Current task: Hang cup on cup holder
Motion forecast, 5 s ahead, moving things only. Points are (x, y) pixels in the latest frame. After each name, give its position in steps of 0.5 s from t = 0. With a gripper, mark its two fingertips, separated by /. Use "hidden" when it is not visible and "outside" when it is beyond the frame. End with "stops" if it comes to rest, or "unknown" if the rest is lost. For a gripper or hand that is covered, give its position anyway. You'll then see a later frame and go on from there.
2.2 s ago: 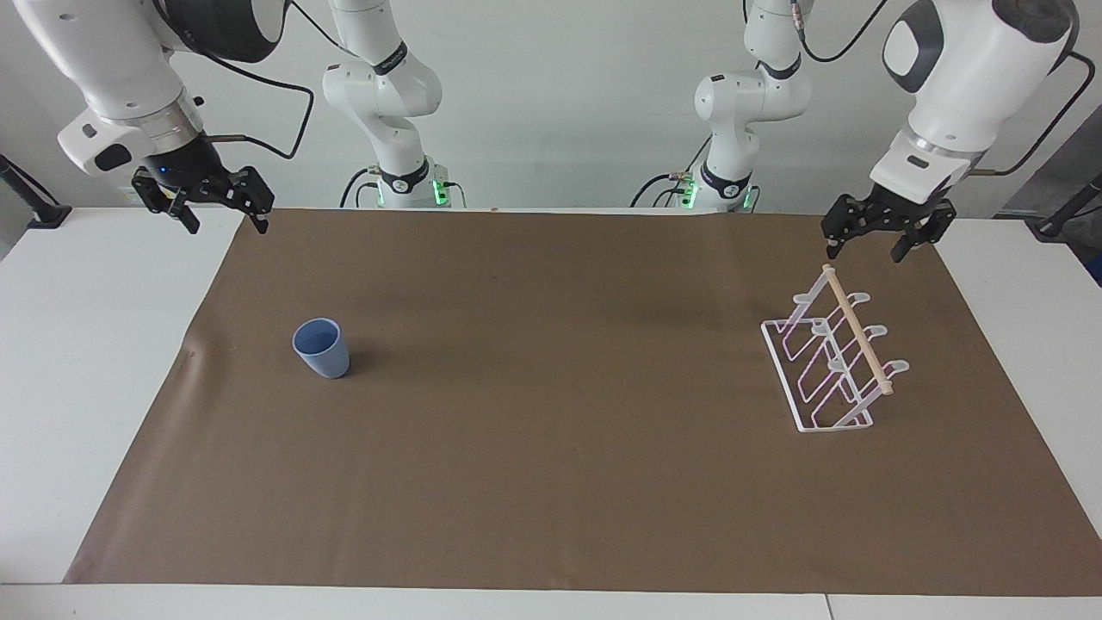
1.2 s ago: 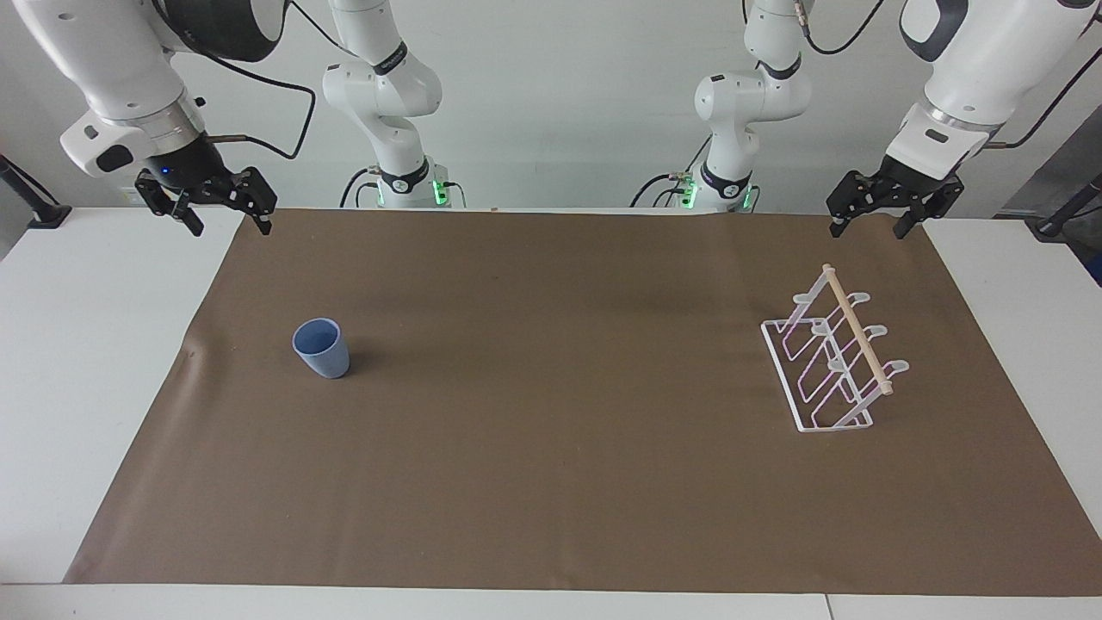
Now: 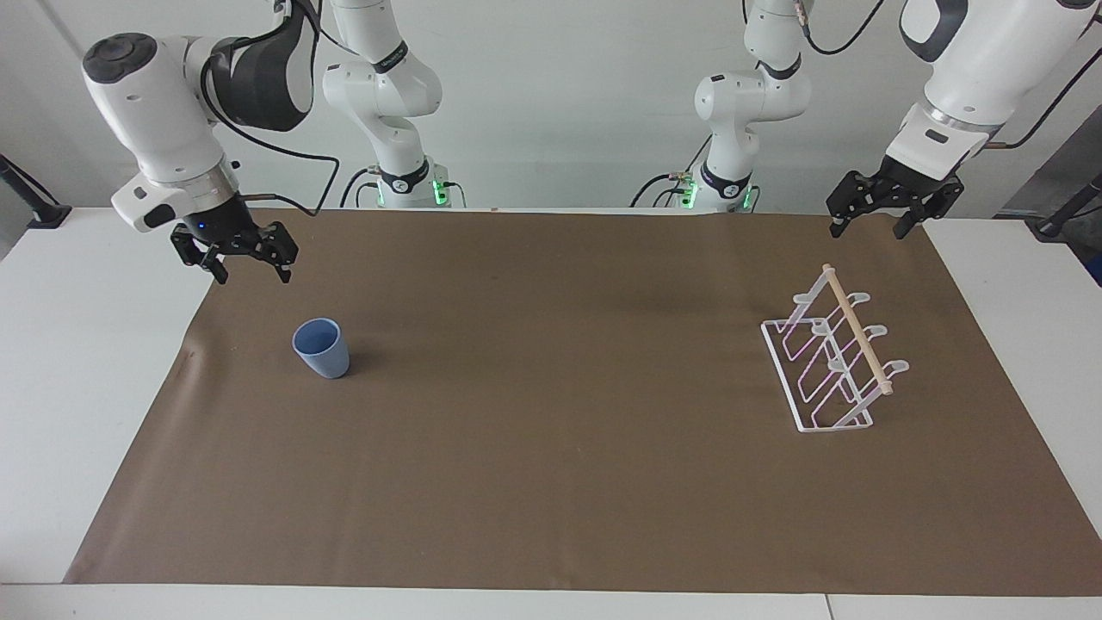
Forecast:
blue plastic cup: (320, 348) (320, 348) (320, 348) (320, 348) (320, 348) (321, 347) (322, 343) (349, 343) (442, 331) (518, 301) (567, 269)
robot's left gripper: (839, 232)/(898, 232) (838, 234)/(898, 234) (839, 234)/(899, 234) (839, 236)/(899, 235) (837, 237)/(893, 238) (831, 237)/(885, 239) (820, 239)/(870, 240) (806, 242)/(840, 238) (776, 231)/(798, 229) (744, 240)/(742, 222) (724, 257)/(705, 227)
robot's right gripper: (226, 281)/(285, 280) (253, 319)/(307, 318) (266, 341)/(318, 340) (274, 343)/(324, 342) (284, 344)/(324, 343) (299, 346)/(313, 346) (304, 346)/(307, 346) (321, 347)/(324, 347) (429, 339)/(432, 338) (506, 313)/(507, 312) (553, 284)/(554, 282)

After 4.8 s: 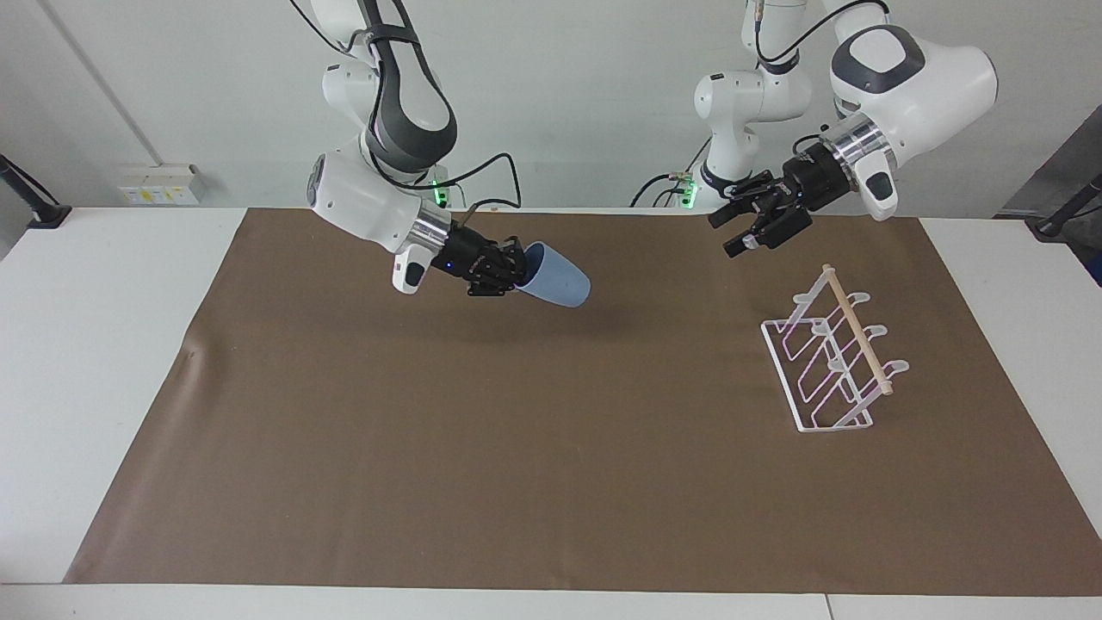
blue plastic cup: (553, 276) (596, 255) (628, 231) (645, 221) (647, 220) (648, 221) (657, 231) (699, 257) (739, 275) (807, 305) (863, 353)
robot's left gripper: (729, 252)/(712, 225) (694, 261)/(677, 225) (662, 257)/(648, 222) (660, 257)/(645, 222) (655, 255)/(643, 227) (655, 255)/(642, 227) (665, 263)/(653, 236) (709, 288)/(703, 263) (740, 298)/(748, 275) (820, 328)/(833, 305) (880, 384)/(898, 359)
robot's right gripper: (540, 290)/(542, 288) (581, 274)/(582, 272) (613, 249)/(615, 247) (634, 241)/(636, 239) (633, 243)/(635, 240) (620, 254)/(640, 227) (600, 270)/(632, 232) (539, 305)/(586, 268) (421, 343)/(474, 318) (284, 336)/(344, 322) (267, 298)/(326, 295)

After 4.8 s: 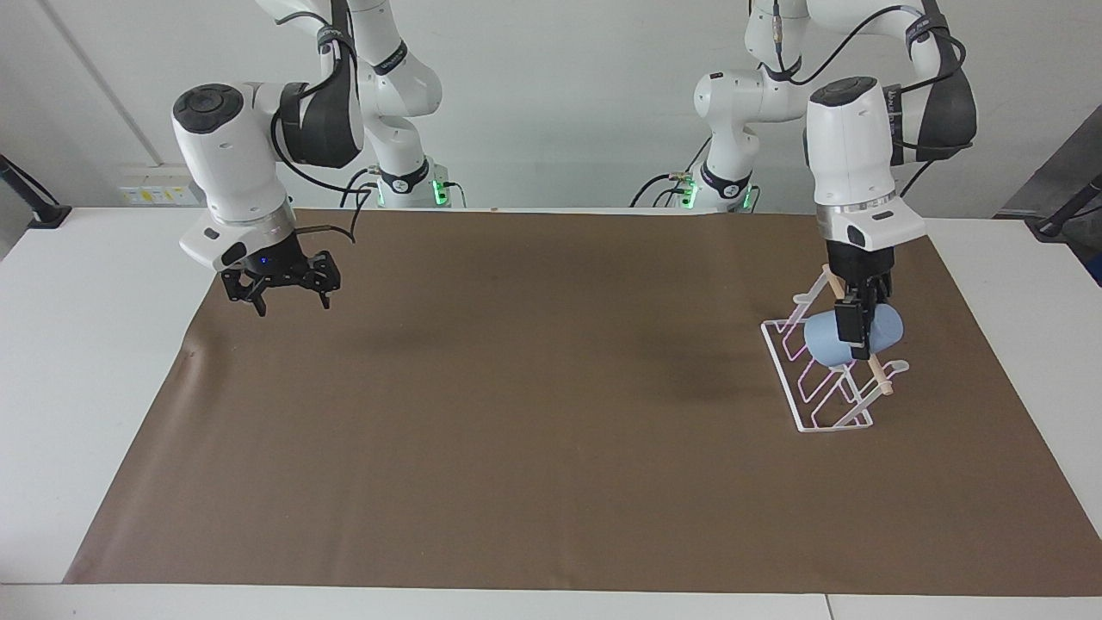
blue plastic cup: (852, 332) (875, 377) (875, 377) (864, 376) (841, 383) (821, 389) stops
robot's left gripper: (866, 358)/(881, 333) (886, 402)/(907, 376) (885, 403)/(908, 377) (874, 399)/(898, 373) (862, 394)/(892, 363) (866, 392)/(896, 361) (867, 389)/(887, 360) (865, 355)/(892, 325) (852, 290)/(900, 272) (861, 256)/(918, 248) (845, 253)/(904, 247)
robot's right gripper: (265, 312)/(325, 305) (263, 285)/(323, 282) (250, 241)/(312, 241) (267, 223)/(328, 224) (266, 230)/(325, 230) stops

